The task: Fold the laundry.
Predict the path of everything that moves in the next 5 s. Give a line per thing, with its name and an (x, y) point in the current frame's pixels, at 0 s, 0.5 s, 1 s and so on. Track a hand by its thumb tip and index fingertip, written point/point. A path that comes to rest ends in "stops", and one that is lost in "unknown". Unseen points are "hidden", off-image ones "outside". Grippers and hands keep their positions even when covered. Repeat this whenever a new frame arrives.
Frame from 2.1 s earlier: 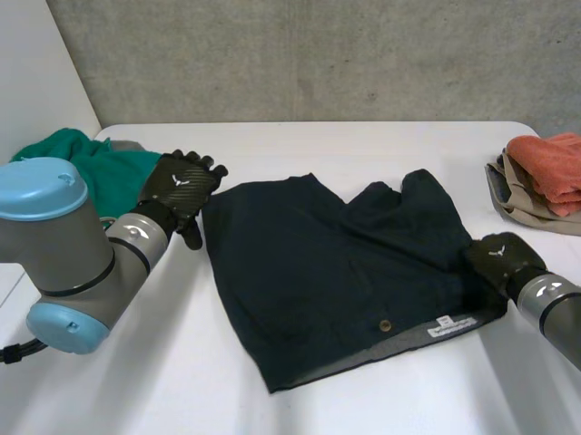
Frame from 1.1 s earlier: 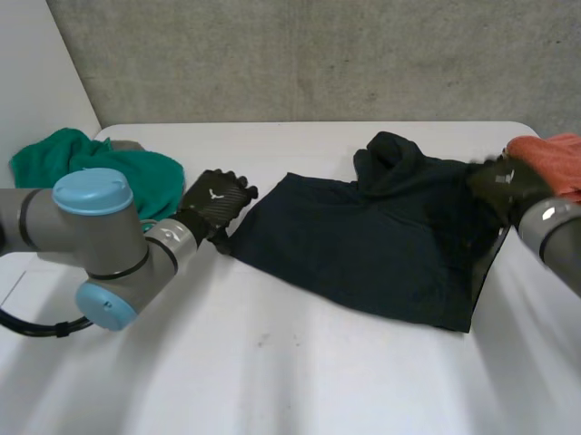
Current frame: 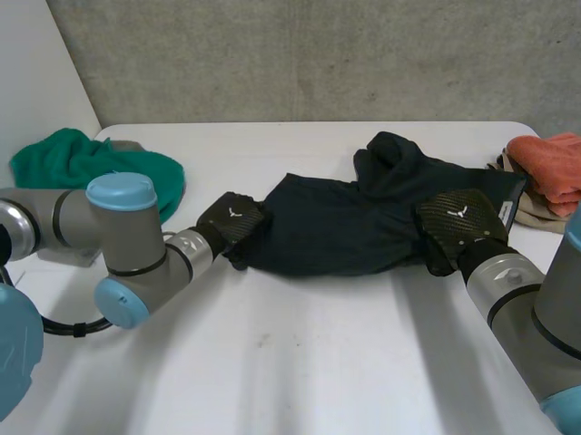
dark navy shorts: (381, 217) (372, 217) (353, 236) (337, 223) (337, 79) (325, 208) (327, 261) (325, 262) (323, 250) (318, 248) (311, 254)
left robot hand: (241, 264)/(267, 222) (224, 247)/(244, 212) (204, 251)/(222, 215) (222, 292)/(244, 255) outside (239, 250)/(257, 208) (238, 247)/(259, 204) (235, 235)/(258, 176) (232, 221)/(255, 143) (222, 213)/(241, 124) (208, 208)/(220, 113)
right robot hand: (435, 268)/(418, 227) (444, 273)/(423, 233) (448, 285)/(424, 247) (440, 283)/(418, 247) outside (420, 250)/(400, 212) (438, 285)/(417, 248) (441, 304)/(422, 257) (441, 320)/(424, 258) (401, 313)/(379, 247) (335, 292)/(302, 228)

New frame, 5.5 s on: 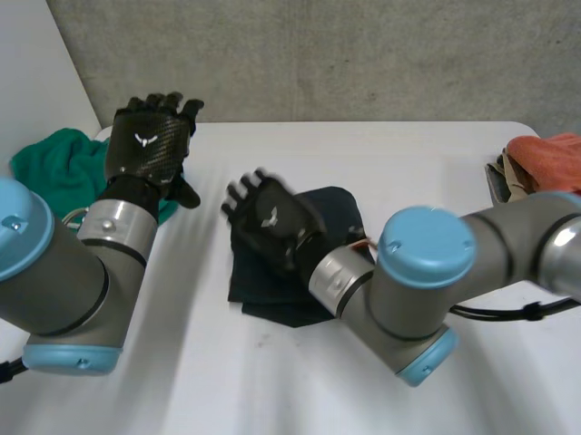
dark navy shorts: (304, 259) (304, 259) (306, 262) (304, 261) (305, 247) (362, 169) (484, 104) (545, 146) (551, 161) stops
left robot hand: (194, 203)/(199, 103) (261, 225)/(282, 161) (272, 274)/(301, 203) (287, 243)/(350, 151) (284, 245)/(348, 150) (276, 231)/(339, 134) (271, 216)/(331, 115) (281, 225)/(346, 121) (297, 236)/(368, 128) (288, 206)/(349, 92) (193, 197)/(228, 117)
right robot hand: (270, 270)/(225, 208) (350, 250)/(328, 177) (355, 295)/(336, 230) (348, 311)/(320, 233) (327, 289)/(302, 230) (387, 185)/(370, 145) (481, 82)/(464, 38) outside outside outside outside

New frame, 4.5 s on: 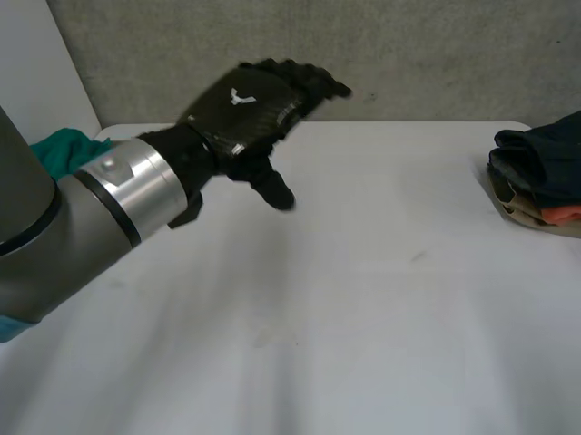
green towel: (97, 185) (97, 185) (97, 185) (97, 185) (145, 175) (325, 283) (325, 283) (327, 282) (348, 265) (360, 246) (329, 256)
left robot hand: (288, 206)/(349, 92) (193, 197)/(228, 117) (98, 188)/(107, 142) (114, 208)/(129, 161) (189, 154)/(203, 116) (318, 279)/(359, 196) (190, 279)/(221, 215) (202, 292)/(230, 244) (208, 259)/(232, 220) (210, 253)/(231, 211) (212, 255)/(232, 214)
right robot hand: outside outside (405, 293)/(369, 217) (412, 287)/(379, 211) (426, 281)/(397, 205) (458, 278)/(431, 200) (451, 342)/(412, 266) (444, 327)/(423, 273) (451, 247)/(427, 204) (452, 200)/(425, 157) (453, 302)/(427, 247)

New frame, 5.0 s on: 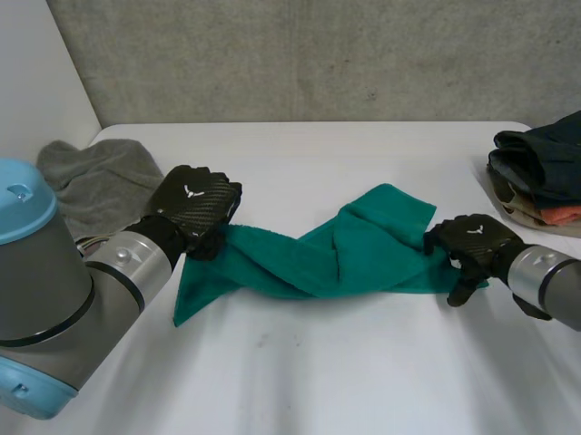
green towel: (329, 256) (338, 255) (347, 254) (356, 254) (331, 73) (320, 163) (320, 234) (320, 235) (320, 235) (320, 273) (328, 267)
left robot hand: (212, 255)/(232, 214) (200, 259)/(219, 219) (187, 264)/(206, 225) (174, 268)/(193, 230) (160, 29)/(169, 4) (194, 193)/(207, 154) (182, 277)/(200, 202) (177, 275)/(195, 218) (173, 273)/(190, 234) (133, 318)/(155, 279) (171, 253)/(189, 214)
right robot hand: (453, 302)/(427, 247) (481, 289)/(452, 240) (508, 276)/(477, 234) (536, 263)/(502, 228) (508, 14)/(498, 1) (445, 184)/(428, 150) (497, 276)/(478, 238) (497, 278)/(478, 239) (496, 280)/(478, 240) (527, 325)/(493, 283) (516, 273)/(491, 236)

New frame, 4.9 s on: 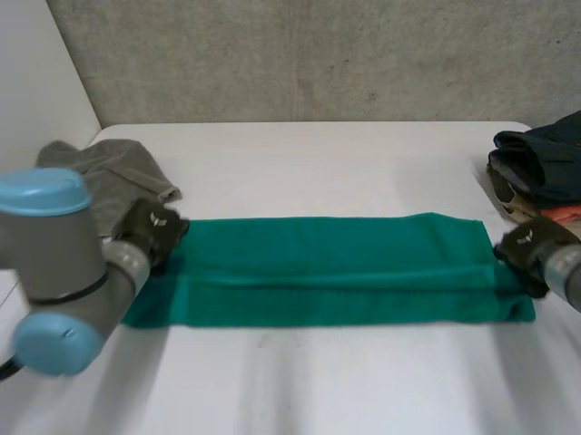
green towel: (329, 272) (327, 249) (326, 246) (325, 243) (338, 245) (351, 247) (343, 245) (294, 248) (274, 251) (293, 257) (317, 272)
left robot hand: (166, 266)/(185, 230) (189, 201)/(205, 150) (185, 186)/(199, 130) (181, 170)/(192, 111) (181, 197)/(195, 128) (182, 224)/(197, 146) (148, 220)/(160, 134) (132, 212)/(141, 125) (187, 230)/(204, 147) (219, 237)/(239, 152) (214, 225)/(230, 136)
right robot hand: (527, 290)/(498, 253) (474, 203)/(460, 170) (463, 186)/(455, 137) (452, 169)/(450, 104) (499, 207)/(491, 155) (546, 245)/(532, 206) (469, 208)/(447, 173) (312, 218)/(275, 163) (327, 261)/(300, 202) (354, 297)/(331, 250) (303, 324)/(253, 262)

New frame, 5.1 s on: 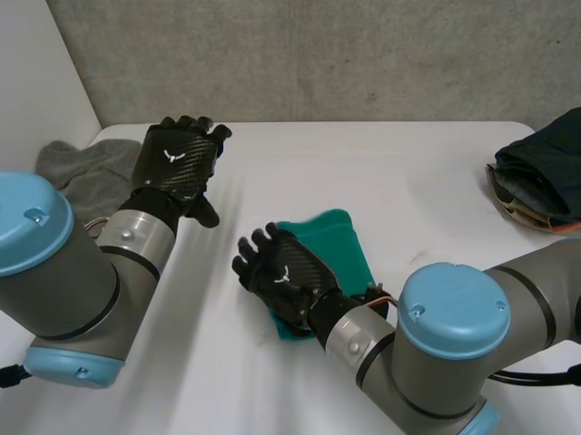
dark navy shorts: (552, 166) (552, 166) (552, 166) (552, 166) (552, 166) (551, 170) (550, 174) (549, 180) (548, 186) (546, 192) (546, 192)
green towel: (321, 275) (321, 275) (321, 277) (320, 277) (313, 263) (418, 204) (523, 145) (564, 126) (564, 135) (563, 143) (563, 143)
left robot hand: (213, 223)/(228, 132) (297, 266)/(309, 184) (281, 307)/(296, 235) (314, 259)/(367, 169) (310, 263)/(368, 175) (303, 254)/(360, 162) (296, 245)/(353, 149) (297, 239)/(355, 138) (303, 235)/(363, 128) (309, 231)/(372, 118) (104, 141)/(113, 56)
right robot hand: (292, 329)/(237, 265) (373, 284)/(350, 209) (366, 304)/(348, 234) (345, 343)/(321, 262) (334, 314)/(314, 245) outside outside outside outside outside (379, 242)/(341, 157)

